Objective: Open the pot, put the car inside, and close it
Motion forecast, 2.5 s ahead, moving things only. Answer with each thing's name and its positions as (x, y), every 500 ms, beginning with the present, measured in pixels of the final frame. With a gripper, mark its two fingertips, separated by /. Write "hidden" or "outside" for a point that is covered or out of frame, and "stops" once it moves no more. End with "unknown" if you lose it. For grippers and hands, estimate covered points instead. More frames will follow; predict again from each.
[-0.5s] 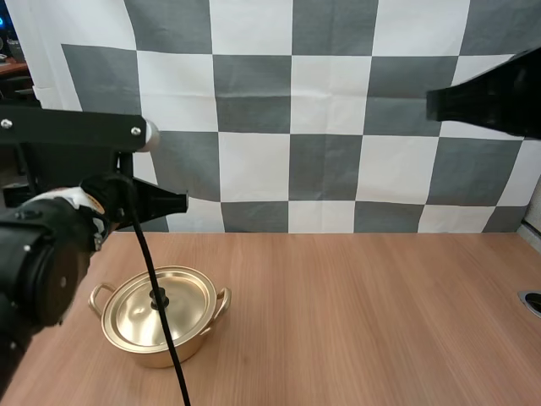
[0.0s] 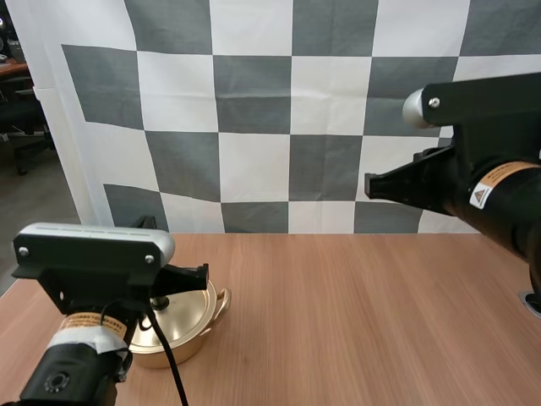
robot's left gripper: (149, 223)/(149, 223) (158, 277)/(158, 277) (159, 289)/(159, 289) stops
robot's right gripper: (423, 159)/(423, 159) (410, 215)/(410, 215) (406, 236)/(406, 236) (406, 262)/(406, 262) (404, 289)/(405, 289) (404, 289)/(405, 289)

